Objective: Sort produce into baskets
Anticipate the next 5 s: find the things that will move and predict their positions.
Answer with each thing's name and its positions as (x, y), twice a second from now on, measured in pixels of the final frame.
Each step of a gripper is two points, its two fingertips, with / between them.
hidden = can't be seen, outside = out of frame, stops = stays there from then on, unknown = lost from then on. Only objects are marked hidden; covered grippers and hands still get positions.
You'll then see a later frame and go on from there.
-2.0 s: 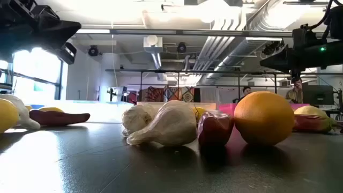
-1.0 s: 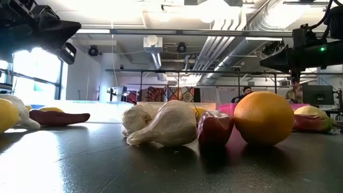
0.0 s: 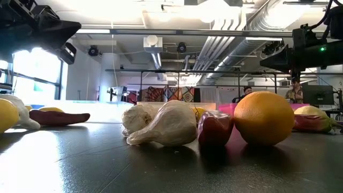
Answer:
left gripper: (81, 25)/(80, 26) (81, 24)/(80, 26) (82, 25)/(81, 26) (84, 26)/(83, 27) (86, 26)/(85, 28) (93, 33)/(92, 35) (97, 33)/(96, 34) (107, 27)/(106, 28) (130, 37)/(129, 39) (156, 41)/(155, 42) (171, 48)/(170, 50)

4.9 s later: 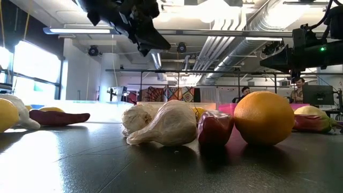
left gripper: (170, 47)/(169, 48) (171, 55)/(170, 56) (173, 59)/(172, 60) (174, 56)/(173, 57) (173, 76)/(174, 75) (187, 89)/(188, 88) (184, 99)/(186, 98) (181, 105)/(184, 104) (180, 108)/(184, 106) (177, 111)/(185, 109) (173, 119)/(183, 116)

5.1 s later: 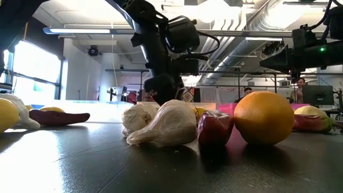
white garlic bulb: (150, 115) (150, 115) (150, 115) (150, 115) (150, 115) (149, 115) (148, 114) (147, 114) (152, 101) (161, 84) hidden
left gripper: (173, 121)/(182, 117) (169, 124)/(181, 120) (167, 111)/(177, 109) (159, 110)/(170, 108) (152, 110)/(163, 108) (149, 116)/(161, 113) (149, 119)/(160, 116) (148, 115)/(156, 113) (153, 98)/(159, 96) (163, 86)/(166, 84) (162, 97)/(165, 95)

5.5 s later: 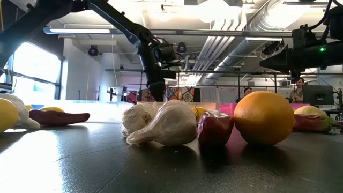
left gripper: (161, 107)/(163, 106) (161, 108)/(164, 106) (167, 101)/(169, 99) (164, 91)/(165, 90) (156, 96)/(158, 94) (141, 114)/(145, 111) (109, 101)/(113, 100) (33, 87)/(37, 86) (15, 96)/(22, 96) (10, 101)/(17, 100) (11, 102)/(19, 100)

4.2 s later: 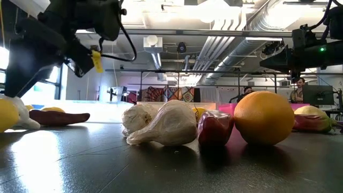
large white garlic bulb: (14, 113) (18, 112) (28, 110) (103, 92) (156, 84) (155, 100) (157, 105) hidden hidden hidden hidden
left gripper: (9, 100)/(16, 100) (10, 101)/(18, 100) (19, 101)/(26, 98) (101, 83)/(100, 82) (155, 80)/(148, 78) (152, 97)/(149, 94) (154, 101)/(152, 98) (157, 102)/(156, 99) (170, 96)/(171, 94) (173, 76)/(174, 74) (156, 65)/(156, 64)

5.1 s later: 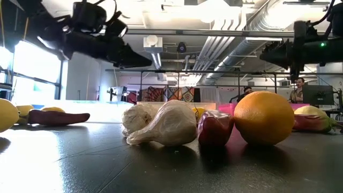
small white garlic clove: hidden hidden hidden hidden hidden hidden hidden (240, 96) (217, 93) hidden hidden
left gripper: (151, 64)/(152, 62) (142, 66)/(142, 64) (142, 65)/(142, 63) (142, 64)/(142, 62) stops
right gripper: (259, 58)/(260, 56) (259, 58)/(260, 56) (259, 57)/(260, 56) (259, 74)/(260, 72) (261, 97)/(261, 95) (267, 117)/(266, 114) (263, 117)/(262, 114) (249, 99)/(247, 97) (220, 88)/(218, 86) (200, 92)/(199, 91) (192, 103)/(191, 101)

